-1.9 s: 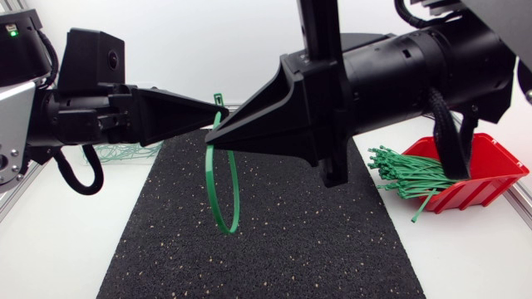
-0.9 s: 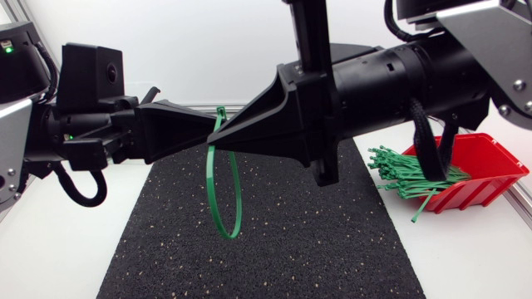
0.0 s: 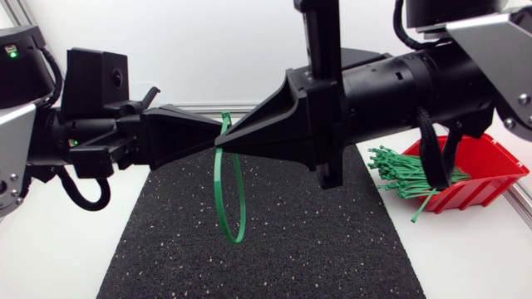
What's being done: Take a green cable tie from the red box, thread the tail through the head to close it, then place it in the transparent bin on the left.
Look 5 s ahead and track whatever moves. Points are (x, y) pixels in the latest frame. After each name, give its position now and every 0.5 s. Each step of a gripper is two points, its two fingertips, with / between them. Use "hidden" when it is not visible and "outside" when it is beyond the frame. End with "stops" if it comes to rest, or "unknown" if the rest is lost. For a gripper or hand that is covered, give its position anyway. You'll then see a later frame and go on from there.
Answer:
green cable tie: (229, 180) (231, 181) (231, 174) (229, 174) (230, 178) (229, 177) (230, 174) (233, 174) (235, 175) (236, 174) (238, 171)
robot's left gripper: (238, 136)/(238, 136) (241, 138)/(241, 138) (240, 134)/(240, 134) (240, 137)/(240, 137) (237, 142)/(237, 142) (232, 141)/(232, 141) (236, 145)/(236, 145) (237, 145)/(237, 145) stops
robot's right gripper: (211, 144)/(211, 144) (213, 141)/(213, 141) (218, 135)/(218, 135) (219, 117)/(219, 117) (213, 102)/(222, 126) (211, 82)/(231, 136) (214, 97)/(228, 134) (220, 104)/(227, 124) (221, 110)/(226, 122) (219, 117)/(221, 121) (221, 123)/(221, 123)

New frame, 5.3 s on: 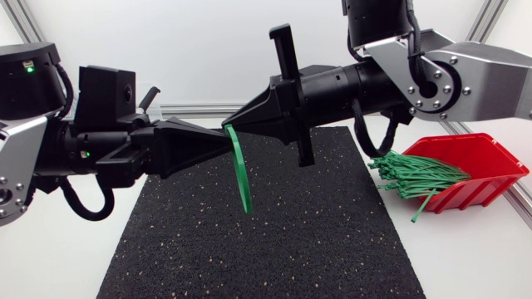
green cable tie: (239, 168) (239, 169) (244, 165) (232, 155) (170, 114) (100, 67) (104, 84) (108, 119) (111, 148) stops
robot's left gripper: (241, 147)/(241, 147) (244, 154)/(244, 154) (243, 147)/(243, 147) (233, 149)/(233, 149) (158, 97)/(158, 97) (80, 52)/(80, 52) (87, 77)/(104, 78) (73, 85)/(110, 88) (63, 107)/(107, 111) (59, 128)/(106, 132) (53, 148)/(103, 151)
robot's right gripper: (220, 124)/(220, 124) (221, 102)/(225, 111) (236, 92)/(259, 132) (273, 123)/(311, 138) (313, 120)/(356, 124) (349, 115)/(396, 118) (363, 124)/(412, 126) (378, 123)/(429, 125) (412, 128)/(465, 132) (426, 148)/(477, 152) (419, 173)/(467, 173)

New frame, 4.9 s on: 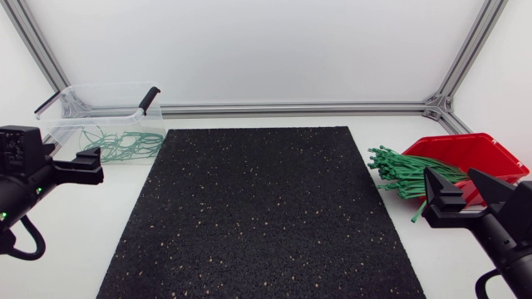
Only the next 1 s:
robot's left gripper: (56, 145)/(104, 149) (47, 153)/(100, 157) (52, 172)/(104, 175)
robot's right gripper: (421, 168)/(470, 169) (415, 180)/(462, 180) (415, 180)/(462, 180)

